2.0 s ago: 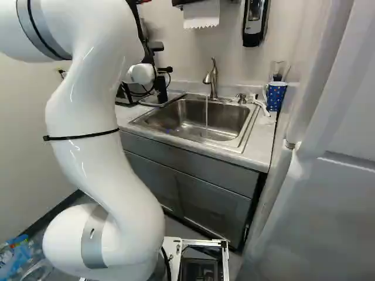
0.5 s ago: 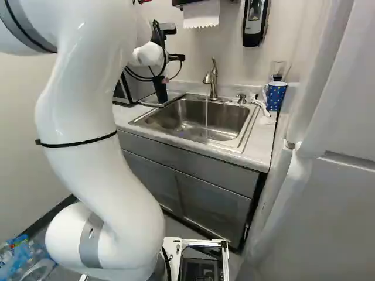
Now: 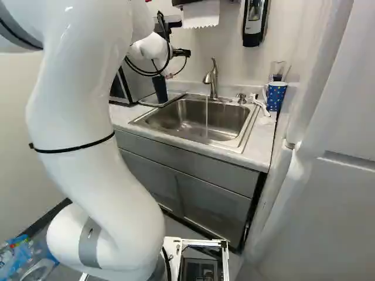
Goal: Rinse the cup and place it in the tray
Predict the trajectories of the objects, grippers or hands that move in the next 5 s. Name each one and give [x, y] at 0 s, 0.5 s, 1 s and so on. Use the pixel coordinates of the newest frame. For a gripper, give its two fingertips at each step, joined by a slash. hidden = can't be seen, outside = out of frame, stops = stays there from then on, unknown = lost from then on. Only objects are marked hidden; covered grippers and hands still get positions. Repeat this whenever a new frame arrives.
black two-finger gripper: [166, 55]/[190, 56] [171, 56]/[196, 56] [178, 56]/[203, 56] [183, 54]/[208, 55] [188, 52]/[213, 53] [190, 53]/[215, 53] [190, 55]/[215, 55] [188, 57]/[214, 57] [185, 59]/[212, 60] [183, 60]/[211, 60] [181, 57]/[210, 57]

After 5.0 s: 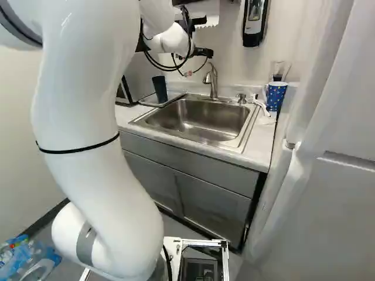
metal faucet handle: [213, 67] [213, 67] [213, 67] [213, 67] [213, 67] [213, 67] [213, 67] [213, 67] [216, 67] [225, 66] [238, 64]
black two-finger gripper: [181, 57]/[210, 57] [183, 55]/[212, 55] [189, 58]/[217, 57] [191, 69]/[220, 68] [187, 86]/[218, 87] [186, 93]/[216, 94] [185, 97]/[215, 99] stops

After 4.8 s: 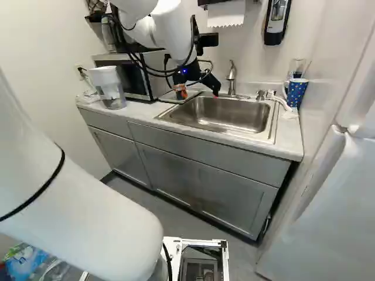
metal faucet handle: [233, 65] [245, 63] [251, 61] stops
black two-finger gripper: [185, 97]/[215, 98] [186, 97]/[216, 98] [186, 97]/[216, 98] [186, 97]/[216, 98] [185, 97]/[215, 99] [185, 98]/[215, 100] [183, 102]/[212, 104] [179, 107]/[208, 109] [176, 113]/[203, 114] [171, 119]/[198, 121] [166, 125]/[193, 127]

